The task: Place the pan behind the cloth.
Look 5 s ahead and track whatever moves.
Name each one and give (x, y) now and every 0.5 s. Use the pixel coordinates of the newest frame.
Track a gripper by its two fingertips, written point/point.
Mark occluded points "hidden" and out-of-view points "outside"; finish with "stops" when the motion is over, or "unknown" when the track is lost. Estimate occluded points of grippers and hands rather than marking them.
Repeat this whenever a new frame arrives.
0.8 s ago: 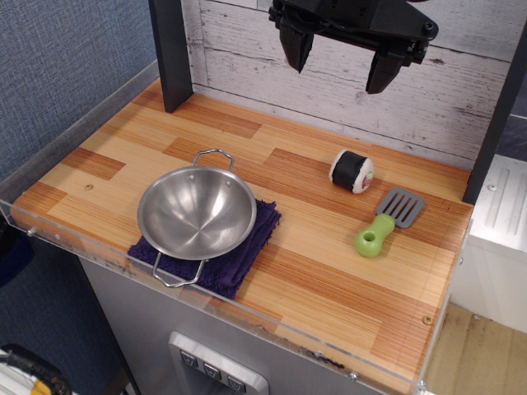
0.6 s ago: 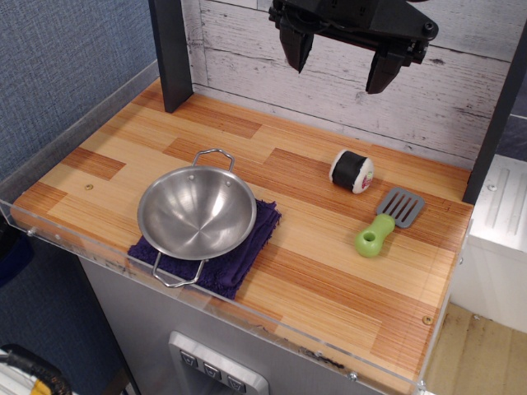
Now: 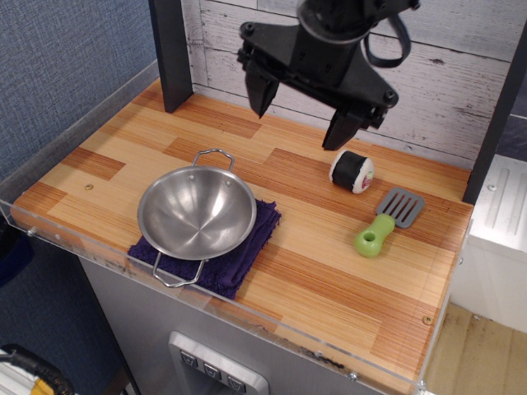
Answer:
silver two-handled pan: (197, 214) (197, 214) (197, 214) (197, 214) (196, 214) (195, 213) (183, 213) (177, 207) (178, 174) (168, 100) (160, 68)
black robot gripper: (259, 116)/(328, 149) (220, 166)/(287, 198) (215, 200)/(279, 231) (211, 228)/(271, 256) (206, 230)/(261, 254) (202, 231)/(251, 251) (210, 235)/(234, 246) (215, 229)/(228, 235) (219, 194)/(232, 201) (210, 115)/(225, 121) (197, 80)/(212, 86)

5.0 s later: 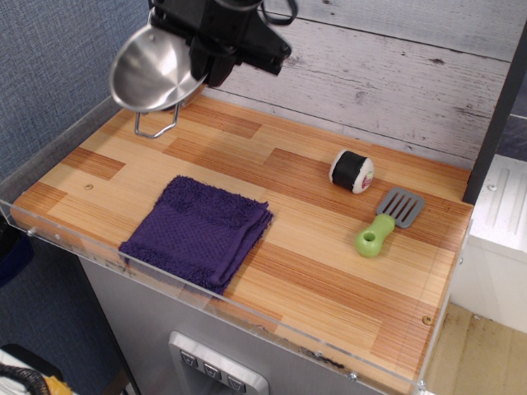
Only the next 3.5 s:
silver two-handled pan: (160, 68) (170, 90) (180, 107) (187, 114) stops
black robot gripper: (197, 80)/(212, 86) (203, 100)/(216, 106) (212, 116)/(223, 122) (219, 127)/(231, 133) (209, 134)/(234, 145) (199, 130)/(245, 149) (214, 104)/(264, 122) (236, 66)/(289, 86)

